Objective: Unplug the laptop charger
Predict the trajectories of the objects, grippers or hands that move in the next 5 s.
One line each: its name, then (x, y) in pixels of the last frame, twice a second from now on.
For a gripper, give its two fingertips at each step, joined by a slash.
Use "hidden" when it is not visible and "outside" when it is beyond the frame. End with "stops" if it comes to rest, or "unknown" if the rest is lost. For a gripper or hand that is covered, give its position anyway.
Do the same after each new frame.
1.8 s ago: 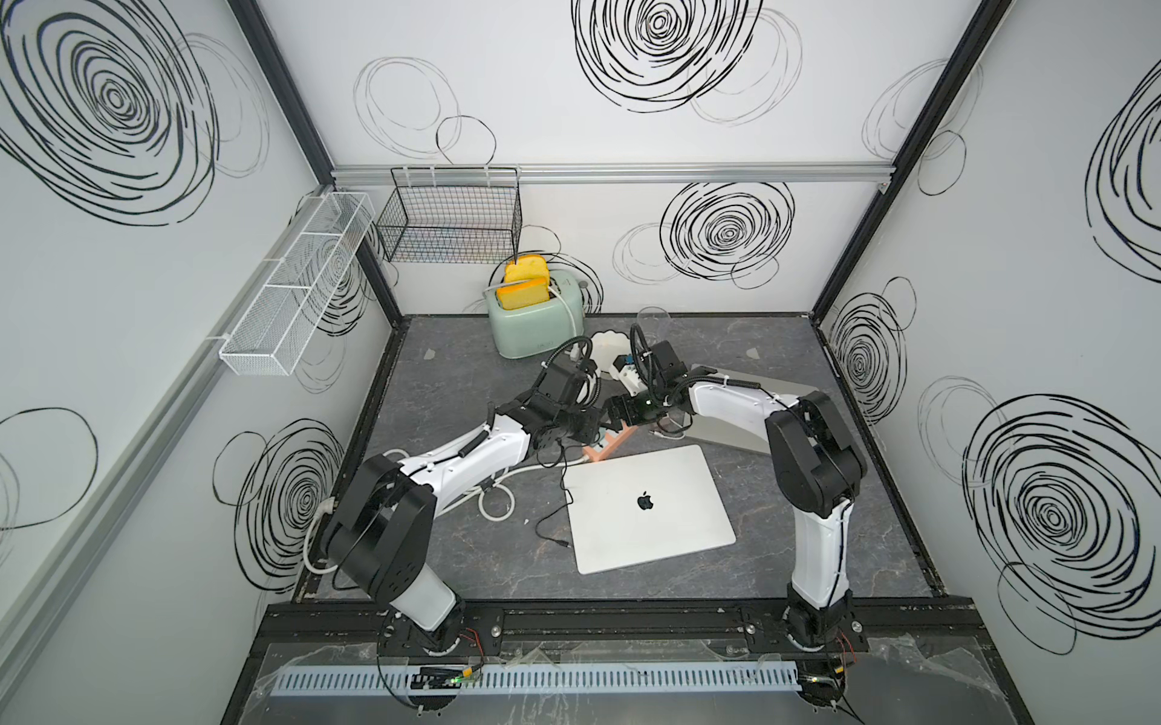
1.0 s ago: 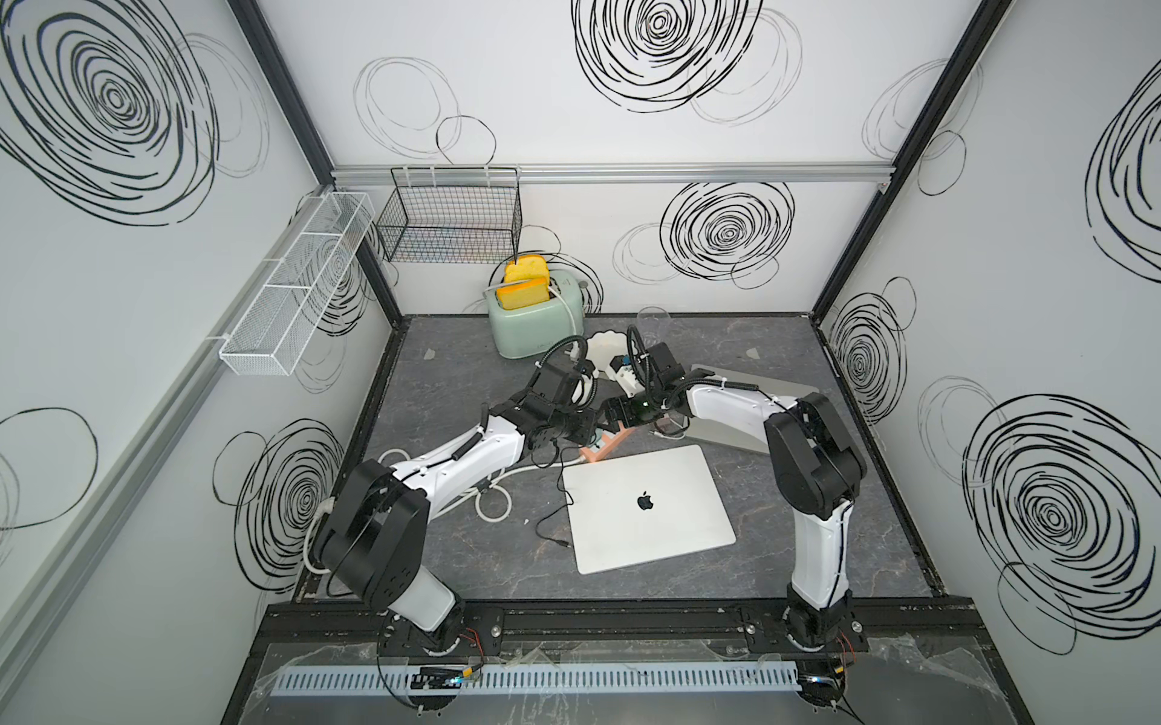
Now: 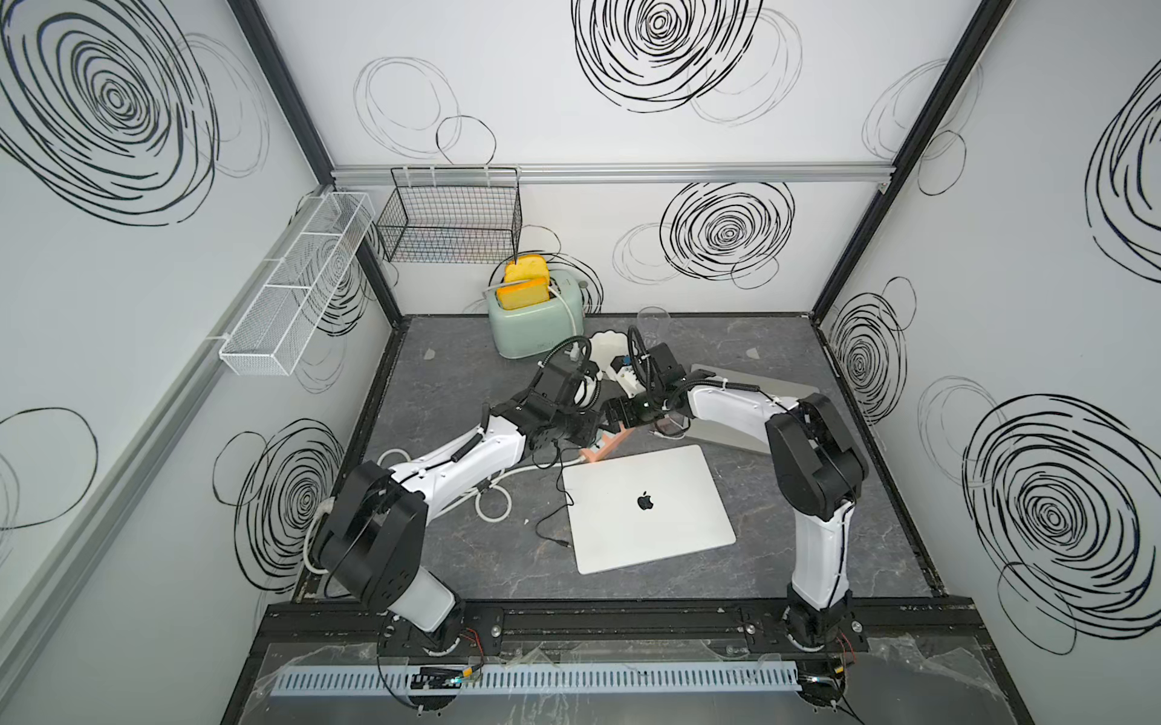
teal charger block: (597, 437) (593, 437) (590, 437) (590, 437) (590, 437) (588, 434) (590, 428) (593, 420) (595, 418) stops
black charging cable: (557, 498) (557, 494) (563, 460) (556, 452) stops
robot's left gripper: (594, 419)/(596, 420) (589, 415)/(591, 416) (592, 374)/(594, 375) (553, 395)/(555, 395) (555, 405)/(566, 403) (539, 409)/(563, 403) (545, 448)/(567, 439) (552, 447)/(572, 437) (564, 436)/(583, 427) (573, 433)/(589, 426) (583, 434)/(594, 428)
robot's right gripper: (598, 427)/(624, 420) (598, 427)/(624, 421) (597, 426)/(623, 419) (594, 425)/(623, 417) (579, 442)/(607, 430) (578, 441)/(606, 427) (581, 445)/(596, 434) (586, 428)/(599, 422) (585, 425)/(599, 420) stops

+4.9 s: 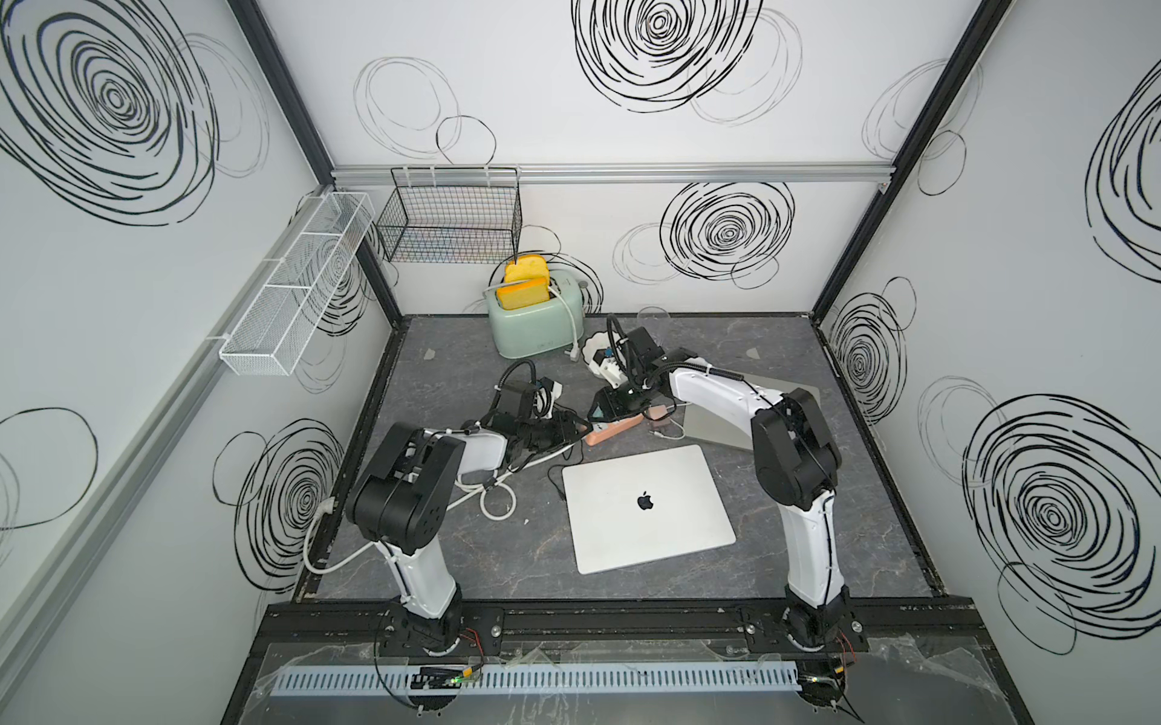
teal charger block: (600, 413) (602, 411) (604, 408) (605, 408) (606, 408) (607, 402) (609, 390) (630, 410) (631, 428) stops
robot's left gripper: (582, 435)/(594, 430) (585, 435)/(595, 429) (584, 436)/(593, 431) (584, 437)/(594, 433) (584, 436)/(593, 432) (583, 435)/(593, 431) (581, 443)/(590, 440) (577, 445)/(588, 441) (562, 420)/(590, 416) (533, 380)/(574, 378) (471, 381)/(517, 376)
robot's right gripper: (589, 419)/(602, 416) (590, 419)/(604, 415) (591, 419)/(605, 415) (592, 422)/(606, 416) (594, 420)/(607, 415) (595, 417)/(609, 413) (586, 395)/(600, 389) (623, 437)/(638, 433) (623, 437)/(640, 430) (618, 408)/(651, 397) (715, 339)/(758, 341)

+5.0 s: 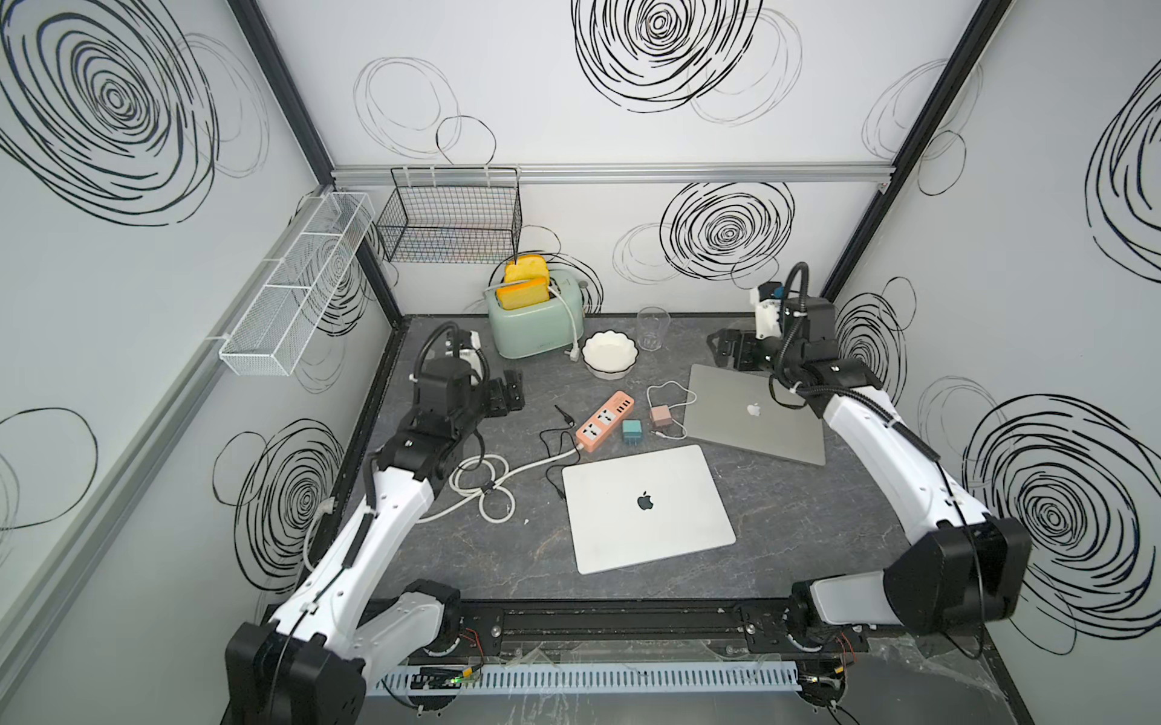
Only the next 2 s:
robot's left gripper: (474, 378)/(520, 373) (460, 420)/(506, 417) (435, 434)/(480, 424) (444, 417)/(490, 412) (444, 415)/(490, 411)
robot's right gripper: (708, 340)/(750, 340) (729, 422)/(773, 417) (743, 425)/(788, 421) (741, 416)/(785, 413) (743, 415)/(787, 414)

